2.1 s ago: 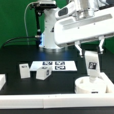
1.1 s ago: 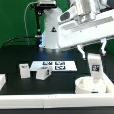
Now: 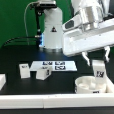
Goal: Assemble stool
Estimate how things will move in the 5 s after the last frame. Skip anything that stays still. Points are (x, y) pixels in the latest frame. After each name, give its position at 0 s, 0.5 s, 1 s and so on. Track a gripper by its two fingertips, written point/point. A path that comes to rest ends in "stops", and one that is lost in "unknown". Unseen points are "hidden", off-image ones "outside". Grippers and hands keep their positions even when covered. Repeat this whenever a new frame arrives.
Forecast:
gripper: (93, 65)/(104, 63) (93, 65)/(104, 63) (89, 63)/(111, 59) (90, 61)/(111, 56) (90, 60)/(110, 55) (94, 61)/(108, 56) (102, 66)/(103, 61) (99, 70)/(100, 64) (100, 71)/(102, 67) (98, 70)/(105, 67) (95, 70)/(106, 68)

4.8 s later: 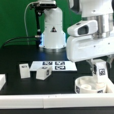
white stool leg: (100, 72) (100, 72) (101, 73) (103, 74) (105, 75) stops
gripper: (96, 71)/(106, 68) (95, 70)/(106, 69) (96, 71)/(106, 72) (99, 70)/(106, 72) (103, 70)/(108, 72) (99, 66)/(112, 68) (98, 64)/outside (98, 65)/outside (98, 66)/outside (105, 67)/outside (111, 72)/(106, 66)

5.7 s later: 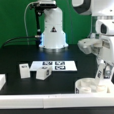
white stool leg: (104, 75) (104, 75) (104, 76) (104, 76) (102, 77) (100, 77) (100, 77) stops
gripper: (107, 75)/(101, 70) (104, 74)/(104, 71) (101, 75)/(108, 72) (99, 75)/(108, 73) (96, 75)/(108, 75) (97, 74)/(106, 75) (101, 73)/(106, 76) (100, 72)/(107, 77) (95, 64)/(112, 67) (92, 65)/(113, 64) (91, 63)/(111, 60)

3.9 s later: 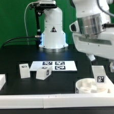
white stool leg: (100, 78) (100, 78) (100, 78) (100, 78) (100, 78) (100, 78) (100, 78) (99, 77) (102, 76) (103, 76) (103, 76)
gripper: (95, 64)/(111, 68) (93, 66)/(113, 66) (91, 63)/(112, 60) (96, 65)/(109, 60) (101, 67)/(105, 60) (104, 73)/(99, 65) (103, 77)/(99, 68) (100, 74)/(101, 70) (99, 72)/(107, 69) (98, 71)/(109, 70) (98, 70)/(109, 72)

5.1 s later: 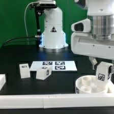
white stool leg: (103, 76) (104, 76) (105, 77) (105, 79) (105, 79) (105, 79) (105, 79) (105, 79) (105, 79) (105, 79) (104, 79)
gripper: (98, 70)/(109, 72) (101, 69)/(108, 73) (107, 69)/(109, 74) (107, 68)/(109, 76) (100, 64)/(113, 70) (99, 65)/outside (99, 68)/outside (102, 70)/outside (103, 72)/(111, 65) (105, 80)/(109, 72) (103, 78)/(107, 74)

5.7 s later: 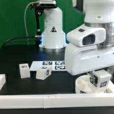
white stool leg: (100, 82) (94, 82) (88, 82) (85, 81) stops
gripper: (96, 82)/(106, 79) (87, 80)/(99, 81) (83, 79)/(94, 82) (80, 76)/(87, 81) (77, 73)/(88, 82) (72, 62)/(86, 69) (65, 61)/(81, 66) (56, 60)/(75, 63) (44, 63)/(63, 64) (41, 61)/(59, 62) (29, 65)/(44, 66)

